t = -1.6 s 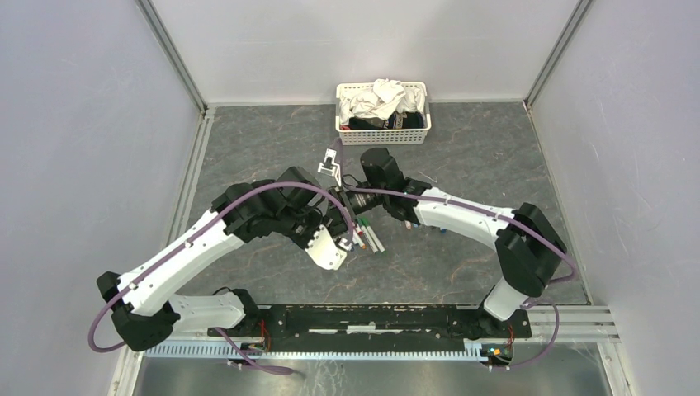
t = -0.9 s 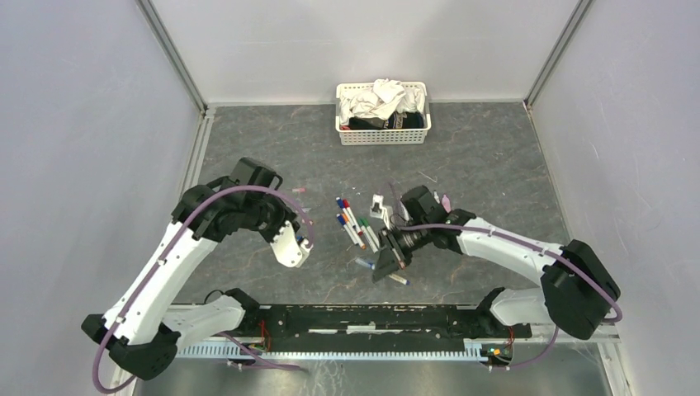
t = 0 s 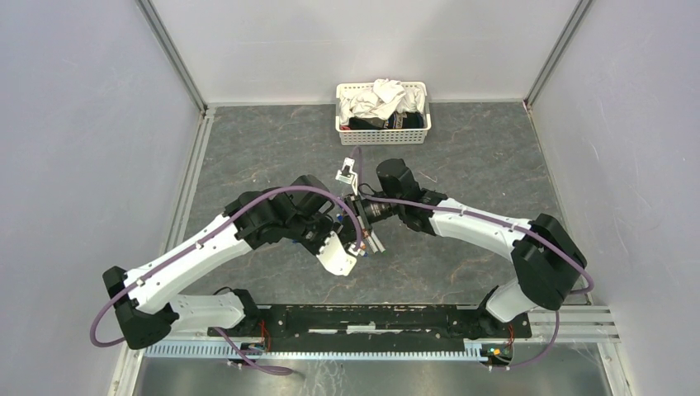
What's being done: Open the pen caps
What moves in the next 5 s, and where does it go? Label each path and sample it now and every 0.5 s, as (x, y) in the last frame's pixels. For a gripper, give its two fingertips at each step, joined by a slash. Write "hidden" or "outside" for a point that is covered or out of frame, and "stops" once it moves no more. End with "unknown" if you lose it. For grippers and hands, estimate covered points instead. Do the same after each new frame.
white pen with light blue tip: (350, 245) hidden hidden (383, 268) (397, 223) (397, 217) (396, 216) (399, 220) (404, 218) hidden hidden
robot's left gripper: (332, 231)/(331, 233) (323, 232)/(322, 233) (287, 199)/(286, 201) (305, 205)/(305, 207) (310, 208)/(310, 210) (310, 208)/(310, 210) (309, 212)/(310, 217) (307, 204)/(308, 213) (299, 138)/(309, 170) (278, 136)/(297, 165) (279, 149)/(297, 178)
robot's right gripper: (330, 247)/(330, 247) (319, 249)/(320, 248) (337, 259)/(338, 259) (366, 271)/(366, 271) (386, 219)/(387, 218) (390, 212)/(391, 212) (388, 209)/(393, 207) (394, 212)/(400, 210) (395, 204)/(403, 202) (369, 222)/(375, 217) (372, 238)/(376, 234)

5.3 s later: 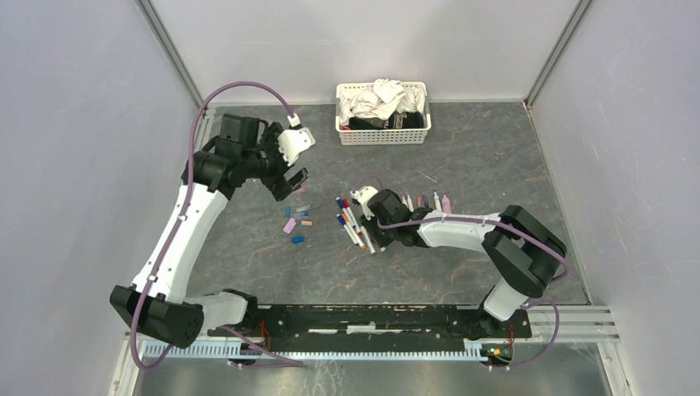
white pen with light green tip: (374, 235) (373, 227) (356, 241) (348, 247) (346, 247) (348, 246) (368, 247) (384, 231) (393, 215) (395, 216) hidden
light green pen cap: hidden (360, 213) (338, 231) hidden hidden hidden hidden hidden hidden hidden (302, 225)
robot's left gripper: (283, 156)/(300, 185) (309, 180)/(316, 210) (327, 213)/(319, 242) (329, 230)/(323, 243) (327, 239)/(327, 240) (325, 237)/(325, 238) (297, 208)/(297, 208) (305, 223)/(304, 223) (306, 222)/(305, 230) (312, 186)/(314, 215) (301, 153)/(311, 186)
robot's right gripper: (373, 238)/(377, 234) (379, 227)/(379, 227) (351, 242)/(351, 242) (345, 246)/(345, 246) (340, 245)/(342, 243) (335, 249)/(335, 249) (362, 256)/(362, 256) (383, 222)/(383, 222) (390, 214)/(393, 213) (393, 215)/(399, 213) (370, 233)/(379, 227)

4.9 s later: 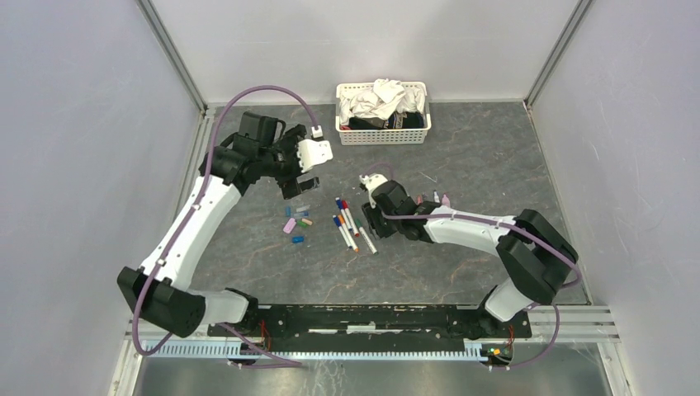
white pen with dark green tip: (366, 236) (363, 239) (362, 240) (362, 241) hidden hidden (350, 230) (339, 251) (337, 250) (341, 247) (343, 243)
white pen with blue cap: (342, 231) (342, 231) (342, 231) (340, 232) (329, 236) (329, 236) (329, 236) hidden hidden hidden (329, 236)
robot's left gripper: (303, 153)/(311, 186) (300, 154)/(311, 186) (297, 152)/(310, 183) (283, 137)/(302, 167) (277, 129)/(298, 160) (297, 183)/(308, 212) (320, 209)/(318, 241) (323, 233)/(318, 249) (319, 246)/(319, 247) (322, 240)/(322, 240) (323, 238)/(323, 238)
robot's right gripper: (371, 229)/(380, 224) (368, 238)/(377, 232) (362, 236)/(374, 228) (364, 243)/(370, 238) (372, 237)/(372, 237) (371, 224)/(371, 224) (350, 233)/(350, 233) (341, 252)/(341, 252) (333, 251)/(337, 249) (320, 253)/(324, 250) (326, 249)/(326, 249)

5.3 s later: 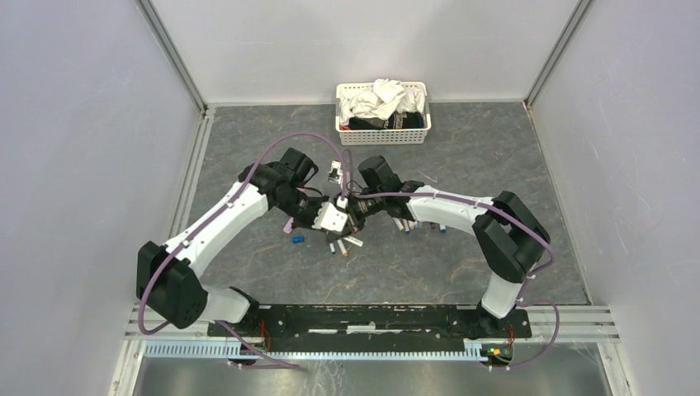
white pen with dark green tip: (346, 237) (372, 250) (384, 231) (384, 221) stops
robot's left gripper: (324, 227)/(324, 227) (298, 215)/(298, 215) (295, 213)/(295, 213) (297, 209)/(297, 211) (295, 204)/(299, 215) (289, 150)/(302, 177) (282, 148)/(299, 174) (277, 153)/(296, 176) (280, 160)/(297, 183) (294, 185)/(301, 211) (310, 196)/(306, 226)
robot's right gripper: (329, 241)/(329, 240) (355, 254)/(355, 254) (378, 228)/(380, 228) (373, 217)/(374, 216) (374, 212)/(380, 210) (385, 207)/(391, 205) (339, 208)/(347, 204) (340, 220)/(344, 218) (347, 220)/(351, 217) (359, 217)/(359, 217) (347, 214)/(347, 214)

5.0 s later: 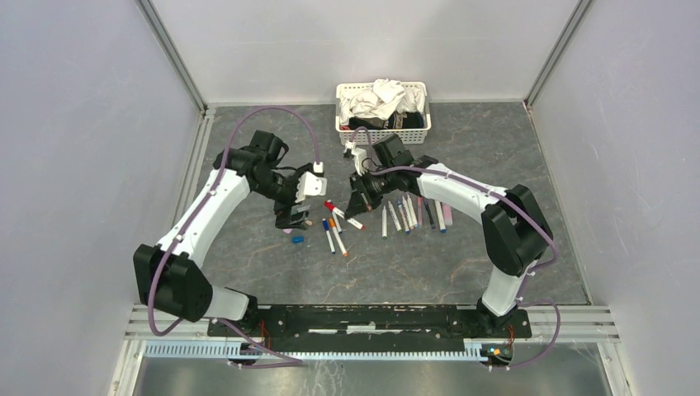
white pen with red tip: (345, 216) (340, 232) (340, 229) (337, 232) (361, 242) (401, 215) (412, 211) stops
red pen cap: (329, 205) (324, 223) hidden hidden hidden hidden hidden (306, 212) stops
robot's left gripper: (311, 197)/(307, 227) (324, 210)/(317, 234) (321, 224)/(321, 225) (317, 225)/(316, 226) (295, 203)/(294, 204) (298, 208)/(298, 209) (302, 209)/(304, 215) (300, 186)/(307, 211) (290, 148)/(304, 177) (273, 151)/(292, 176) (270, 160)/(288, 181)
robot's right gripper: (346, 216)/(346, 216) (342, 231)/(342, 231) (337, 228)/(338, 227) (323, 236)/(324, 236) (349, 249)/(349, 248) (388, 212)/(390, 212) (408, 200)/(410, 200) (411, 201)/(415, 200) (410, 194)/(418, 193) (347, 211)/(358, 204) (332, 208)/(340, 203)

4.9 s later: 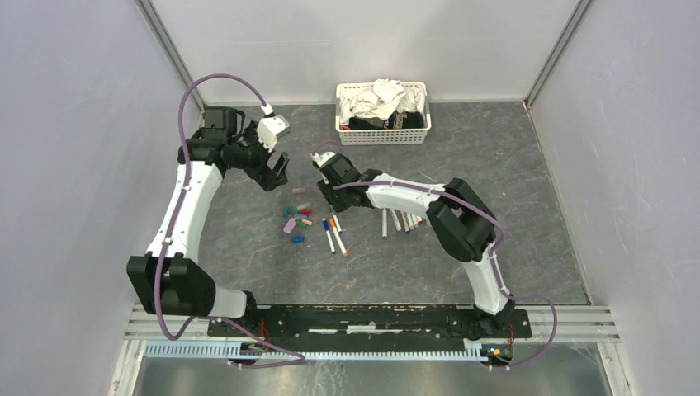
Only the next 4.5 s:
white pen with blue tip: (335, 216) (336, 214) (342, 214) (344, 213) (338, 213) (331, 229) (332, 227) (345, 225) (386, 230) (425, 212)
robot's left gripper: (269, 159)/(287, 180) (270, 162)/(289, 183) (267, 163)/(286, 182) (279, 183)/(291, 204) (310, 203)/(306, 235) (316, 213)/(312, 226) (314, 222)/(314, 223) (314, 210)/(313, 211) (287, 194)/(287, 195) (291, 198)/(292, 203)
robot's right gripper: (332, 207)/(340, 202) (332, 208)/(340, 203) (339, 209)/(344, 206) (350, 215)/(350, 215) (334, 208)/(334, 208) (323, 227)/(323, 227) (320, 231)/(321, 231) (334, 227)/(334, 227) (377, 226)/(377, 226) (422, 204)/(422, 204)

